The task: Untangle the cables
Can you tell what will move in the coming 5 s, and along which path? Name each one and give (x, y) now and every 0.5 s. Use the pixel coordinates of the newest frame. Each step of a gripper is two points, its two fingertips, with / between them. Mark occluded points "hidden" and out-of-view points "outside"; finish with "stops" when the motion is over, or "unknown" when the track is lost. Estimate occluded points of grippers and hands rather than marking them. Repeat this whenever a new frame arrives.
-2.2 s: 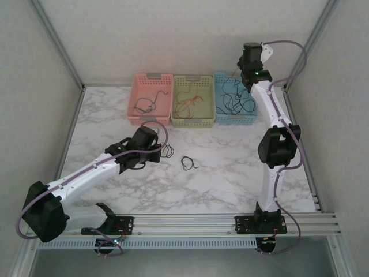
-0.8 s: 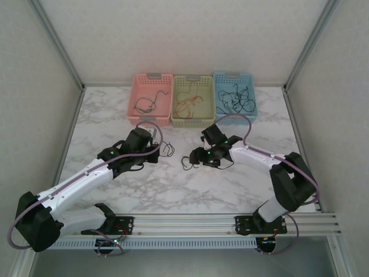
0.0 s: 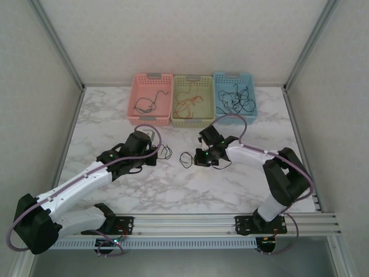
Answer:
thin black cable: (186, 160) (189, 154) (191, 148) (188, 145) (184, 141) (183, 138) (183, 137) (184, 137) (184, 137) (190, 133) (193, 134)
thin black cable: (164, 152) (166, 158) (169, 164) stops
robot's left gripper: (153, 151)/(153, 151) (157, 161)/(157, 161) (154, 162)/(164, 162) (160, 144)/(169, 145) (171, 140)/(175, 142) (172, 141)/(175, 143) (175, 140)/(181, 144) (178, 139)/(180, 142) (180, 140)/(180, 140) (165, 136)/(174, 140) (171, 139)/(182, 142)
robot's right gripper: (196, 163)/(196, 163) (199, 152)/(199, 152) (202, 152)/(202, 152) (199, 147)/(199, 147) (194, 147)/(194, 147) (193, 145)/(193, 145) (193, 144)/(193, 144) (193, 143)/(193, 143) (193, 143)/(193, 143) (200, 140)/(200, 140) (203, 139)/(203, 139)

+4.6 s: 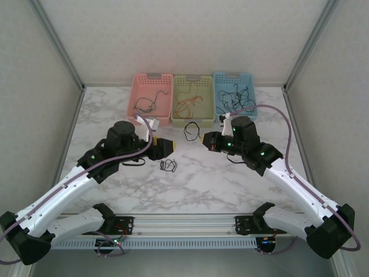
thin black cable: (192, 132) (193, 134) (194, 135) (195, 136) (195, 138) (196, 140) (198, 144) (198, 141) (198, 141) (195, 142) (191, 142)
robot's left gripper: (164, 139)/(174, 141) (173, 137)/(184, 140) (184, 131)/(191, 134) (189, 131)/(189, 131) (196, 132)/(196, 132) (181, 127)/(189, 129) (176, 126)/(187, 132) (181, 129)/(192, 136) (190, 132)/(198, 141) (192, 134)/(193, 135) (192, 138)/(193, 138)
robot's right gripper: (202, 138)/(202, 138) (203, 139)/(203, 139) (202, 141)/(202, 141) (203, 142)/(203, 142) (201, 142)/(201, 142) (205, 144)/(205, 144) (207, 148)/(207, 148) stops

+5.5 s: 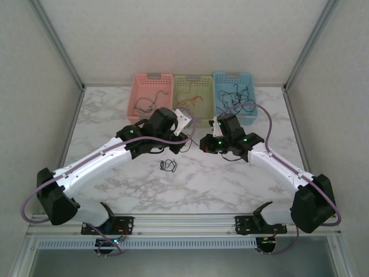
thin black cable: (188, 143) (190, 140) (194, 136) (195, 136) (192, 140) (194, 145) (206, 149) (218, 154) (229, 138) (231, 105) (229, 101)
robot's left gripper: (183, 135)/(183, 135) (185, 132)/(185, 132) (186, 127)/(186, 127) (174, 129)/(174, 130) (177, 138)/(177, 138) (174, 136)/(178, 138) (172, 130)/(178, 132) (158, 137)/(165, 139) (154, 141)/(162, 143) (152, 146)/(160, 148) (151, 148)/(160, 150)
robot's right gripper: (201, 145)/(201, 145) (202, 146)/(202, 146) (207, 151)/(207, 151) (216, 146)/(216, 146) (225, 137)/(225, 137) (235, 114)/(235, 114) (219, 126)/(227, 129) (219, 153)/(228, 153) (224, 131)/(224, 131) (232, 97)/(232, 97) (231, 93)/(231, 93)

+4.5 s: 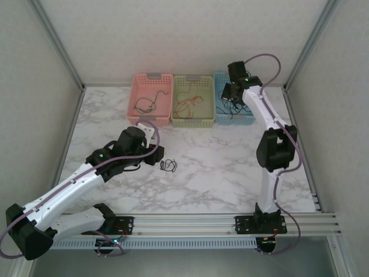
thin black cable: (168, 166) (168, 166) (168, 166) (168, 166) (168, 166) (168, 166) (168, 163) (168, 159) (169, 159) (170, 160) (170, 155)
robot's left gripper: (152, 146)/(160, 148) (151, 148)/(160, 150) (152, 148)/(160, 150) (152, 154)/(164, 154) (143, 163)/(154, 160) (141, 161)/(152, 158) (150, 161)/(159, 157) (162, 151)/(167, 150) (164, 154)/(168, 153) (166, 156)/(171, 154) (170, 154)/(171, 154)
robot's right gripper: (232, 97)/(232, 97) (231, 93)/(231, 94) (222, 94)/(229, 99) (214, 102)/(222, 106) (179, 157)/(187, 159) (174, 165)/(177, 166) (175, 163)/(175, 163) (174, 157)/(174, 157) (175, 157)/(175, 157) (175, 157)/(175, 157) (173, 153)/(173, 153)

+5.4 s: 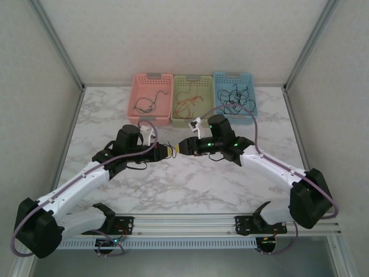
thin black cable: (170, 151) (172, 150) (173, 149) (173, 148) (164, 140) (149, 135) (126, 133) (173, 94) (214, 69) (221, 87) (224, 98)
robot's left gripper: (169, 150)/(169, 150) (171, 150)/(171, 150) (171, 145)/(171, 146) (171, 146)/(171, 146) (170, 146)/(170, 146) (131, 119)/(131, 119) (103, 122)/(103, 122) (159, 93)/(159, 93) (204, 53)/(204, 53) (223, 75)/(225, 74) (218, 88)/(231, 87)
robot's right gripper: (176, 149)/(180, 149) (177, 132)/(183, 132) (174, 138)/(179, 138) (173, 140)/(175, 140) (174, 140)/(174, 140) (188, 146)/(188, 146) (224, 136)/(224, 136) (232, 135)/(234, 136) (238, 143)/(240, 144) (237, 147)/(239, 148) (237, 148)/(239, 149)

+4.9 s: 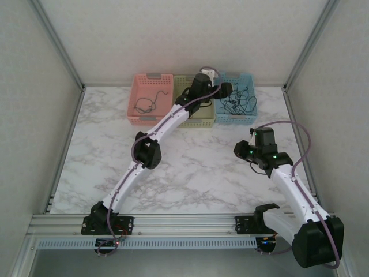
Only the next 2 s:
robot's left gripper: (220, 86)/(232, 85) (206, 69)/(221, 70) (125, 123)/(148, 121) (92, 145)/(114, 137) (99, 140)/(119, 135)
robot's right gripper: (237, 148)/(239, 149) (236, 146)/(238, 147) (240, 141)/(254, 147) (254, 145)/(269, 149) (250, 136)/(264, 139)

